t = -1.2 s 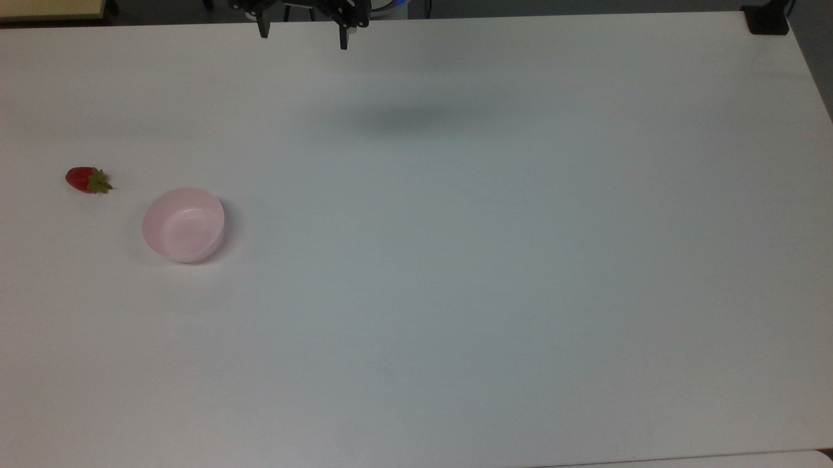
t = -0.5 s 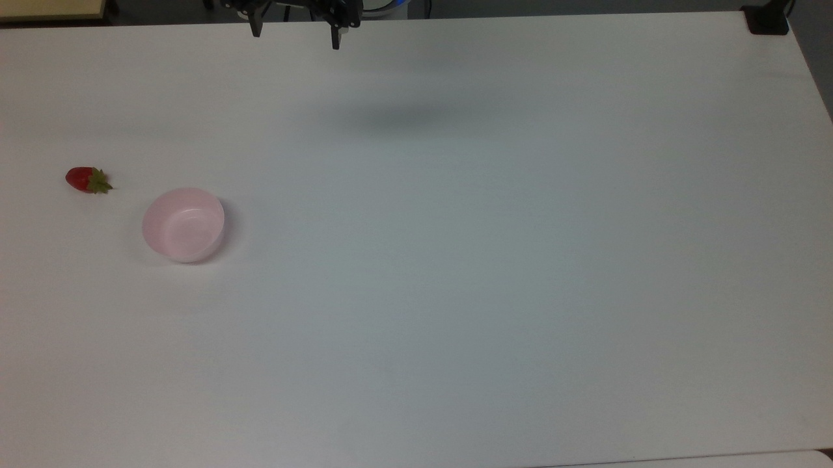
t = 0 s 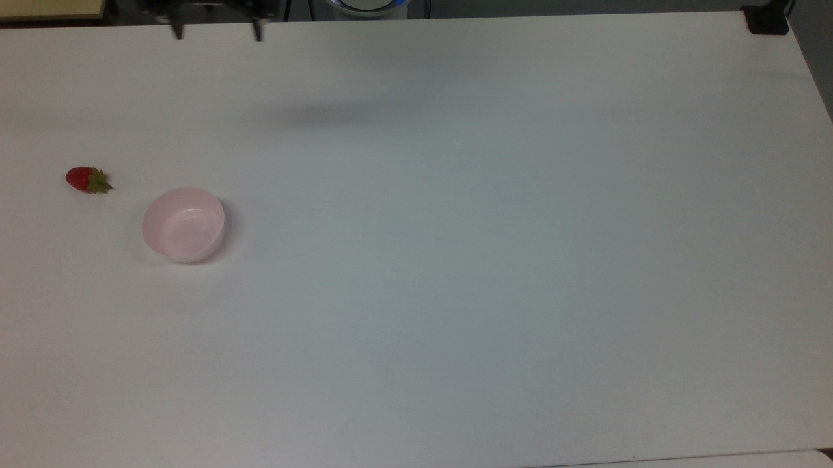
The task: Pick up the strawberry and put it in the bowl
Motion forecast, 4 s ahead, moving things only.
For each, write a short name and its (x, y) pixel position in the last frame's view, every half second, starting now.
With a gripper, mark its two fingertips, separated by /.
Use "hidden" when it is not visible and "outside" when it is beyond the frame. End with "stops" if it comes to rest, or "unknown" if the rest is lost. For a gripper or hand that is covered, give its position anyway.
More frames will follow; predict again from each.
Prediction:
red strawberry: (88, 179) (88, 179) (88, 179) (88, 179) (84, 182) (77, 175) (90, 173) (157, 198) (199, 224)
gripper: (179, 38)/(252, 40) (94, 97)/(160, 80) (70, 160)/(128, 134) (63, 193)/(112, 160) (71, 194)/(96, 174) (68, 189)/(86, 174) (74, 178)/(98, 163) (148, 210)/(177, 194) (166, 207)/(229, 189)

